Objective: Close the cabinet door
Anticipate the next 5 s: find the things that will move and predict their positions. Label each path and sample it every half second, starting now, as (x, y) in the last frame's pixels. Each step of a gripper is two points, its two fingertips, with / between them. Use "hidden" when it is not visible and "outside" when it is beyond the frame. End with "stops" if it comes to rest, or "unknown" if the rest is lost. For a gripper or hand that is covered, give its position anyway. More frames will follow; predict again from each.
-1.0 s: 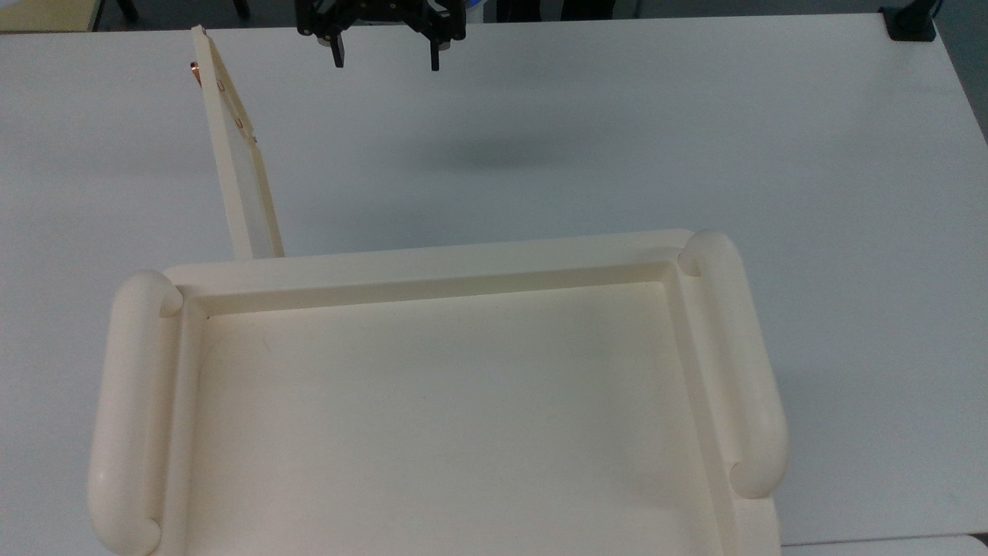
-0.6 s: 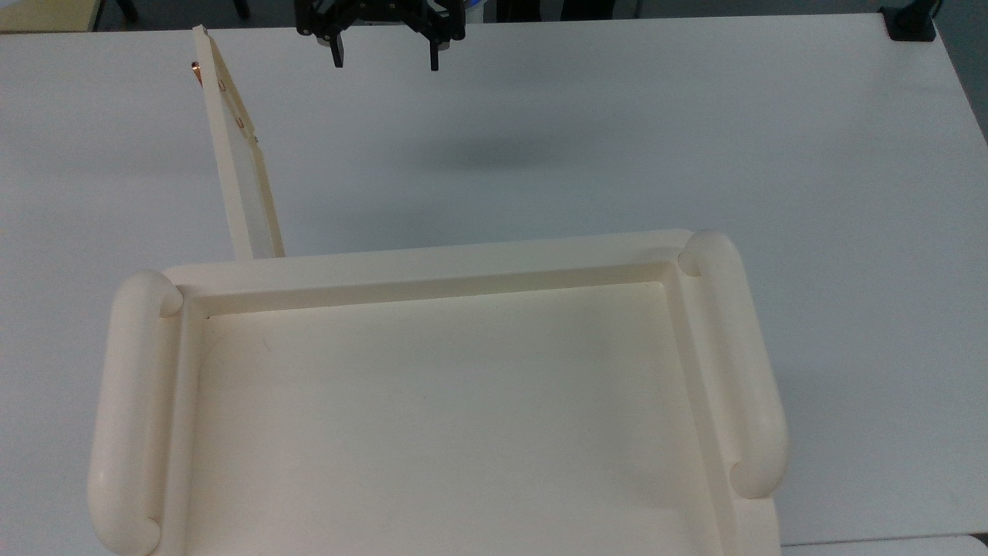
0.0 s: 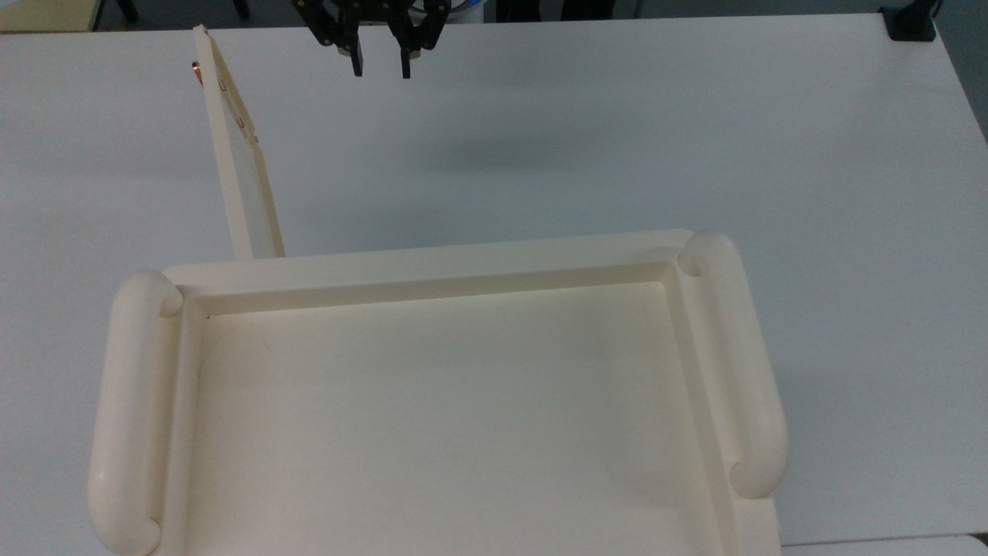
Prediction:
cream cabinet door: (247, 188) (247, 188) (247, 188) (247, 188) (249, 188) (299, 189) (387, 219) (443, 286) hidden hidden hidden
black two-finger gripper: (358, 74)/(406, 76) (377, 76)/(384, 76) outside outside (136, 74)/(148, 71) (244, 116)/(255, 113) (316, 160)/(327, 157) (389, 258)/(401, 256) (389, 256)/(401, 254) (389, 175)/(398, 175) (386, 100)/(397, 100)

